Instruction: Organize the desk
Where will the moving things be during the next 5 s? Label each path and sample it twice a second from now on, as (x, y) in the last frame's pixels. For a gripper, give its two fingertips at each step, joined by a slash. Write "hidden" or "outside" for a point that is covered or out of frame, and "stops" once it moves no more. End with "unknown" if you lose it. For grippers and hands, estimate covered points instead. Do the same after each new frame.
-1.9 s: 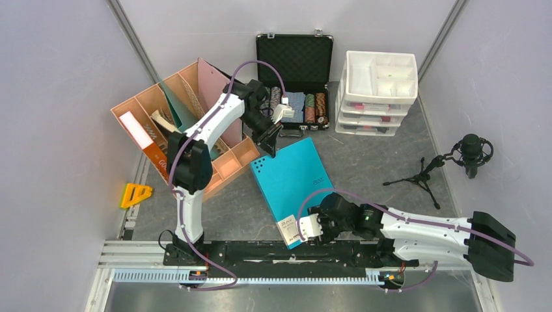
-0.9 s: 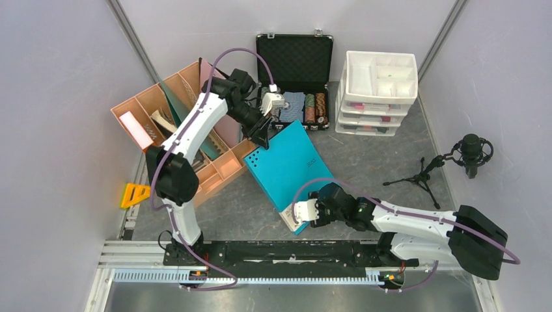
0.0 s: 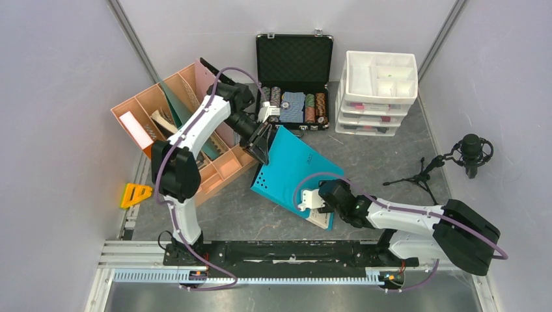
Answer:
teal folder: (298, 177) (299, 173) (296, 164) (293, 154) (294, 149) (294, 145) (296, 145) (292, 142) (276, 130) (259, 120) (246, 118)
robot's left gripper: (267, 164)/(269, 164) (278, 158)/(280, 157) (276, 154)/(276, 154) (275, 141)/(275, 141) (276, 143)/(276, 143) (276, 142)/(276, 142) (276, 142)/(276, 142) (271, 133)/(276, 130) (240, 107)/(257, 112) (184, 87)/(214, 93) (153, 72)/(189, 87)
robot's right gripper: (336, 196)/(336, 181) (335, 195)/(336, 180) (331, 196)/(334, 175) (326, 195)/(329, 170) (294, 201)/(297, 174) (287, 189)/(295, 165) (294, 171)/(303, 155) (301, 153)/(303, 148) (299, 137)/(302, 132) (265, 122)/(268, 116) (251, 120)/(254, 115)

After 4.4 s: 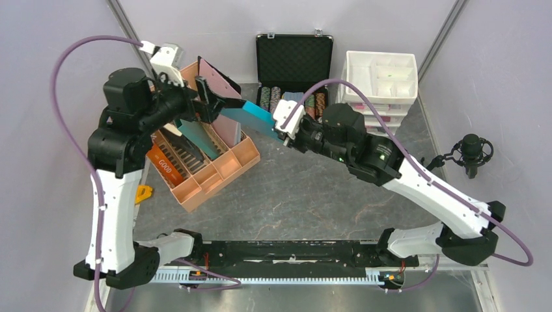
teal folder: (263, 121) (248, 119) (243, 114) (276, 93) (281, 107) (281, 120) (280, 127) (282, 134) (281, 134) (282, 133) (273, 127)
robot's left gripper: (199, 92)/(226, 99) (155, 75)/(191, 85) (179, 87)/(209, 106) (194, 107)/(220, 123) (230, 102)/(250, 113) (257, 114)/(260, 121) (258, 126)/(258, 126) (262, 132)/(262, 132) (260, 131)/(260, 131) (262, 131)/(262, 133) (236, 103)/(244, 117)
robot's right gripper: (276, 127)/(279, 121) (250, 119)/(253, 114) (246, 115)/(249, 109) (288, 92)/(291, 88) (303, 104)/(304, 101) (307, 116)/(307, 112) (306, 127)/(307, 118) (301, 140)/(301, 132) (303, 142)/(303, 137) (304, 141)/(304, 137) (302, 132)/(302, 128)

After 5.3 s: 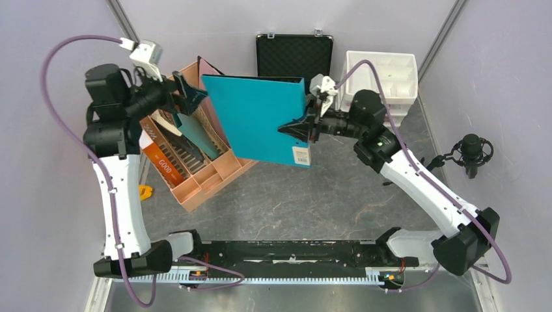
teal folder: (259, 119) (219, 98) (200, 100) (194, 102) (188, 104) (185, 105) (184, 104) (189, 109) (190, 110) stops
robot's left gripper: (182, 84)/(206, 92) (130, 84)/(163, 81) (115, 88)/(149, 82) (124, 89)/(156, 84) (149, 92)/(177, 88) (154, 93)/(182, 89) (157, 96)/(184, 93) (164, 94)/(189, 90) (166, 94)/(190, 89) (170, 92)/(192, 83) (180, 92)/(194, 83)
robot's right gripper: (279, 126)/(280, 121) (232, 102)/(235, 97) (210, 102)/(213, 98) (195, 101)/(198, 97) (185, 102)/(188, 98) (176, 105)/(179, 102) (179, 103)/(182, 100) (187, 114)/(190, 110) stops

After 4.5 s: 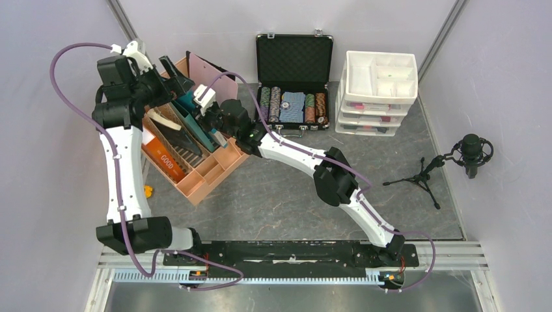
robot's left gripper: (171, 92)/(192, 83) (180, 92)/(194, 83) (182, 91)/(194, 84) (186, 89)/(197, 83) (192, 87)/(201, 83) (212, 88)/(219, 86) (194, 84)/(210, 80) (166, 78)/(193, 73) (148, 104)/(179, 101) (148, 137)/(180, 141) (197, 163)/(216, 179)
robot's right gripper: (188, 115)/(191, 111) (188, 115)/(191, 111) (189, 115)/(192, 111) (190, 114)/(193, 110) (190, 113)/(193, 109) (192, 126)/(194, 122) (195, 136)/(204, 122) (198, 135)/(208, 114) (232, 127)/(244, 105) (259, 146)/(269, 125) (273, 154)/(281, 134)

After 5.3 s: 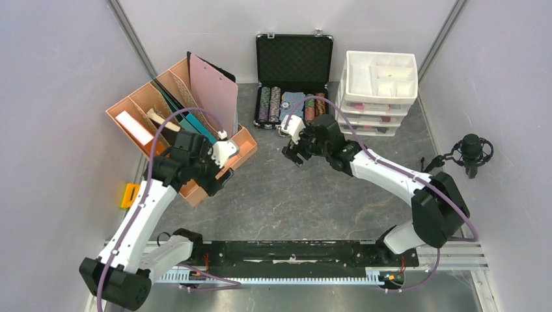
teal folder: (186, 115) (186, 115) (190, 111) (207, 105) (209, 101) (204, 99) stops
peach desk file organizer: (182, 130) (182, 130) (187, 125) (202, 118) (206, 115) stops
orange book: (149, 147) (148, 145) (150, 138) (166, 122) (169, 110) (165, 103) stops
pink clipboard: (213, 96) (213, 96) (220, 95) (239, 97) stops
gray-green folder: (183, 119) (183, 119) (186, 117) (200, 111) (200, 108) (195, 107) stops
black paperback book: (174, 133) (174, 133) (175, 129) (193, 120) (194, 114) (188, 112) stops
robot's left gripper: (207, 168)/(222, 186) (190, 177)/(200, 193) (192, 190)/(193, 194) (183, 177)/(184, 178) (167, 167)/(167, 168) (166, 162)/(168, 167) (159, 145)/(181, 162) (170, 159)/(198, 166) (178, 164)/(205, 168) stops
robot's right gripper: (285, 155)/(294, 136) (292, 157)/(302, 138) (295, 160)/(305, 142) (299, 162)/(308, 145) (301, 161)/(311, 144) (307, 160)/(318, 143) (326, 151)/(343, 132) (356, 147)/(382, 135) (371, 165)/(398, 157) stops

